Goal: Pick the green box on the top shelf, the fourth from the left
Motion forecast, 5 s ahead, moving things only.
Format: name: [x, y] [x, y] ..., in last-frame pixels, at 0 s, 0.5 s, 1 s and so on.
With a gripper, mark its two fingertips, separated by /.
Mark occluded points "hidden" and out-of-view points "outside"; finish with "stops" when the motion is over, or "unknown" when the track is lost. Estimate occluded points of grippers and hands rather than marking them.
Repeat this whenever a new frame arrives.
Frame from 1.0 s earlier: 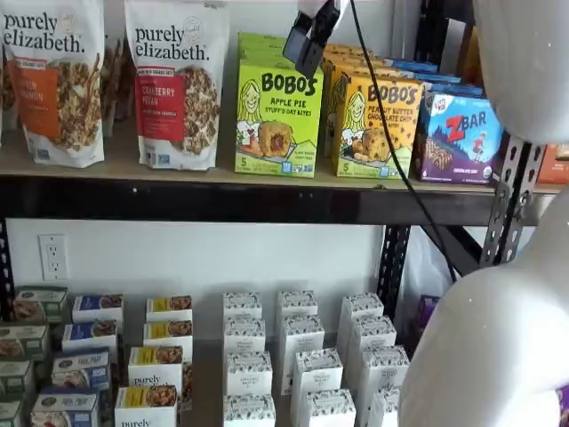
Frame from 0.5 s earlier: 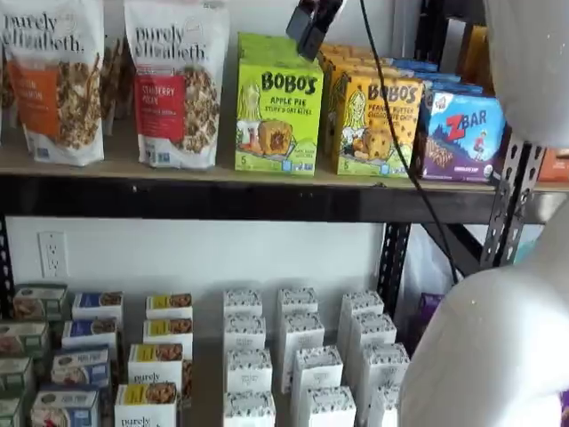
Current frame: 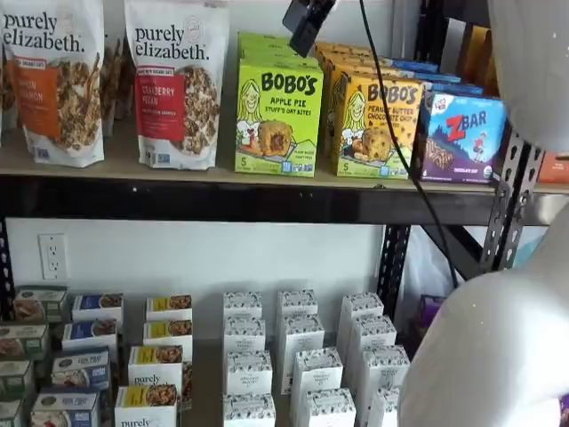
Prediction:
white gripper with black fingers: [299, 53]/[289, 28] [300, 59]/[290, 34] [301, 65]/[291, 40] [303, 72]/[293, 47] [304, 81]/[294, 55] [306, 90]/[296, 63] [305, 96]/[296, 71] [304, 102]/[295, 78] [302, 107]/[294, 84] [300, 107]/[294, 87] [298, 107]/[293, 93]

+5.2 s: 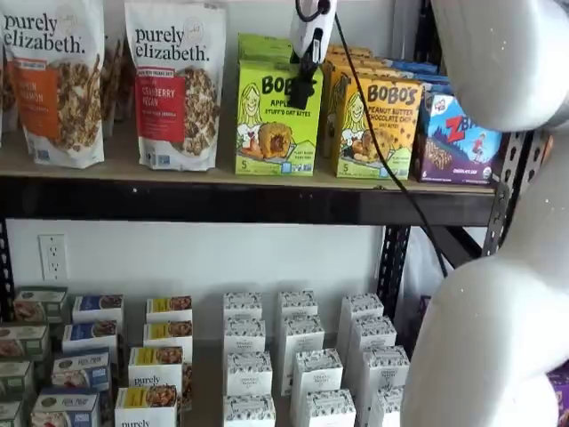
green Bobo's apple pie box: [278, 118] [277, 116] [279, 116] [285, 114] [298, 115] [313, 123] [329, 136] [344, 151] [353, 166] [357, 177] [360, 187]
white gripper with black fingers: [297, 108]/[293, 95] [296, 105]/[292, 94] [298, 105]/[293, 94] [304, 101]/[299, 91] [318, 100]/[311, 90] [334, 107]/[326, 97] [351, 120]/[342, 109] [367, 135]/[357, 123] [377, 153]/[367, 140] [381, 165]/[371, 152] [383, 176]/[373, 162]

